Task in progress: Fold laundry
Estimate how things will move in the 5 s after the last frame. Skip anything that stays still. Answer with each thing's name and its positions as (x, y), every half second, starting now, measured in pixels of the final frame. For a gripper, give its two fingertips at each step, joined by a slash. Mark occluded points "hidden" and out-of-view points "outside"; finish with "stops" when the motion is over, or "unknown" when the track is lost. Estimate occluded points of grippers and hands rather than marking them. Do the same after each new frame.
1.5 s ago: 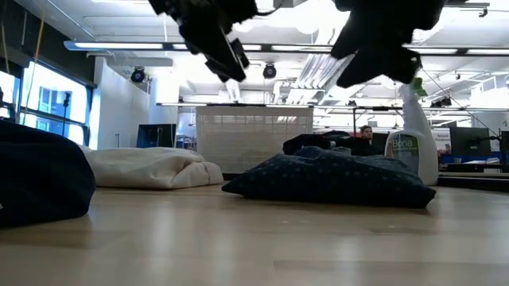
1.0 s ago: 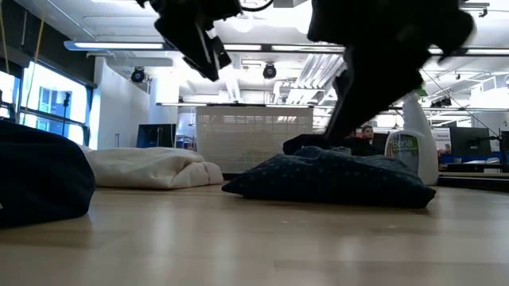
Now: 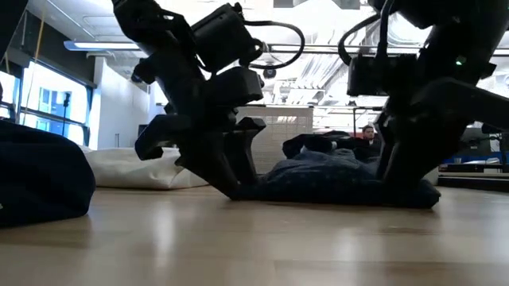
navy dotted garment: (336, 180) (336, 161) (336, 143) (322, 159) (283, 164) (246, 164) (242, 166) (306, 149) (345, 163) (352, 168) (360, 167)
robot's left gripper: (254, 198)/(238, 206) (248, 85)/(248, 85) (265, 47)/(265, 47) (231, 129)/(231, 129) (204, 141)/(204, 141) (143, 106)/(142, 104) (140, 169)/(140, 169) (233, 159)/(233, 159) (206, 131)/(206, 131) (243, 166)/(243, 166) (268, 194)/(268, 194)
robot's right gripper: (383, 197)/(377, 192) (380, 99)/(379, 100) (379, 50)/(379, 50) (350, 117)/(350, 118) (322, 139)/(330, 143) (277, 81)/(283, 91) (262, 145)/(263, 145) (313, 79)/(314, 80) (338, 67)/(346, 77) (327, 129)/(331, 138) (326, 150)/(325, 152)

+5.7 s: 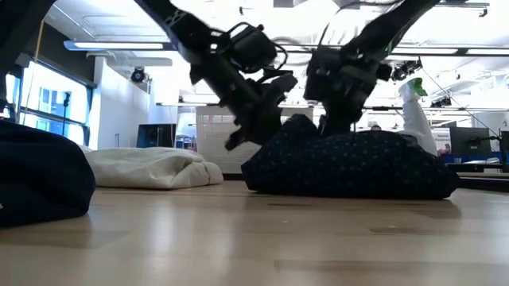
navy dotted garment: (347, 163) (347, 164) (347, 165) (321, 165) (296, 165) (281, 112) (265, 59) (253, 63) (257, 67) (263, 72) (252, 69)
robot's left gripper: (290, 155)/(290, 155) (229, 127)/(229, 127) (295, 154)/(295, 154) (266, 174)/(266, 174) (187, 103)/(187, 103) (178, 38)/(178, 38) outside outside (177, 2)/(177, 2) stops
robot's right gripper: (322, 143)/(321, 144) (325, 117)/(325, 132) (343, 146)/(344, 171) (328, 170)/(330, 192) (312, 173)/(313, 176) (275, 66)/(275, 69) outside (262, 35)/(262, 36) (268, 34)/(268, 35) (272, 40)/(272, 42) (275, 29)/(274, 30)

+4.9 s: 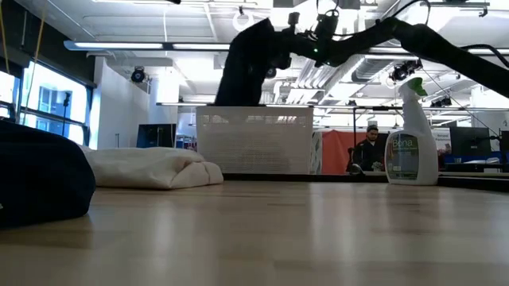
navy dotted garment: (248, 68) (269, 73) (237, 89) hidden hidden hidden hidden hidden hidden hidden hidden
white laundry basket: (254, 141) (254, 141) (254, 141) (262, 141) (277, 141) (284, 141) stops
robot's left gripper: (181, 3)/(181, 3) (181, 3)/(181, 3) (182, 3)/(182, 3) (181, 5)/(181, 5) (180, 6)/(180, 6) (182, 7)/(182, 7) (188, 15)/(188, 15) (179, 17)/(179, 17) (172, 28)/(172, 28) (127, 15)/(127, 15) outside
robot's right gripper: (270, 30)/(270, 32) (278, 40)/(278, 42) (256, 56)/(256, 58) (274, 111)/(274, 112) (285, 126)/(290, 130) (295, 93)/(304, 101) (282, 138)/(283, 138) (284, 93)/(284, 94) (273, 6)/(273, 7) (249, 80)/(249, 82) (290, 89)/(291, 91)

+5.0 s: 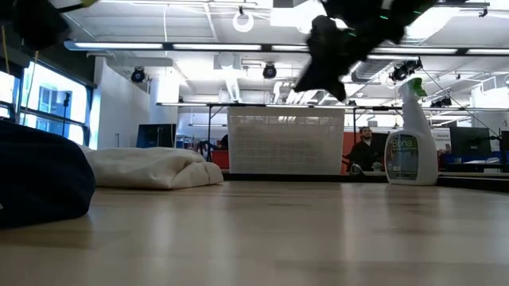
navy shorts with white tag: hidden hidden hidden hidden (276, 98) (311, 129) (324, 142) (322, 135) (316, 115) (310, 95) (328, 136)
robot's left gripper: outside outside outside (201, 13)/(202, 12) (283, 70)/(285, 70) (326, 103)/(330, 101) (332, 97)/(335, 95) (328, 78)/(331, 76) outside (274, 25)/(275, 25) (269, 107)/(269, 107)
robot's right gripper: (290, 89)/(291, 91) (367, 79)/(367, 80) (372, 56)/(372, 58) (371, 52)/(371, 54) (373, 39)/(372, 41) (388, 91)/(387, 102) (364, 89)/(364, 113) (359, 94)/(359, 95) outside (362, 36)/(362, 36) (385, 122)/(385, 122)

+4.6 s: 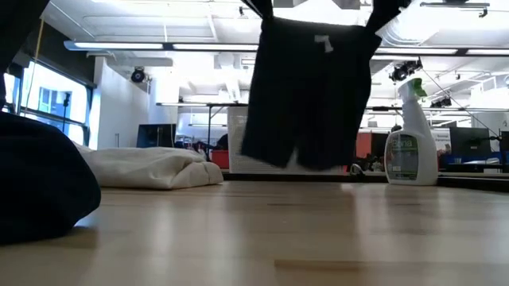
navy shorts with white tag: (309, 91) (332, 148) (347, 186) (350, 197) (359, 196) (368, 193) (372, 192) (362, 189) (362, 189) (380, 191) (380, 192)
robot's left gripper: (271, 24)/(272, 24) (272, 129)/(272, 129) (257, 89)/(258, 83) (245, 91)/(248, 85) (275, 194)/(275, 194) (278, 158)/(278, 158) (280, 203)/(280, 203) (295, 162)/(295, 162) (285, 200)/(285, 200) (270, 140)/(270, 140) (282, 202)/(282, 202)
robot's right gripper: (362, 39)/(362, 39) (397, 142)/(397, 142) (473, 107)/(457, 134) (384, 163)/(383, 168) (417, 196)/(419, 197) (423, 164)/(425, 168) (421, 192)/(422, 195) (438, 121)/(438, 124) (477, 202)/(477, 202) (483, 169)/(483, 169) (457, 182)/(457, 182)

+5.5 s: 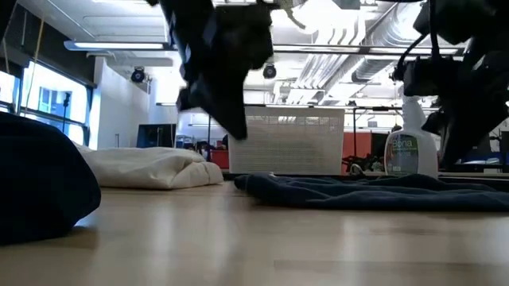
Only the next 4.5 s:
navy shorts with white tag: (377, 192) (377, 192) (375, 194) (364, 171) (324, 150) (296, 156) (304, 127) (269, 143) (303, 133) (337, 123)
robot's left gripper: (241, 145)/(241, 145) (291, 109)/(289, 102) (266, 199)/(247, 208) (210, 166)/(209, 166) (188, 105)/(188, 105) (213, 115)/(213, 115) (232, 51)/(232, 51) (191, 90)/(191, 90) (206, 106)/(206, 106) (271, 80)/(271, 80)
robot's right gripper: (445, 166)/(445, 166) outside outside outside (385, 119)/(385, 119) (350, 120)/(350, 120) (381, 68)/(381, 68) (345, 99)/(345, 99) (332, 121)/(332, 121) (412, 62)/(412, 62)

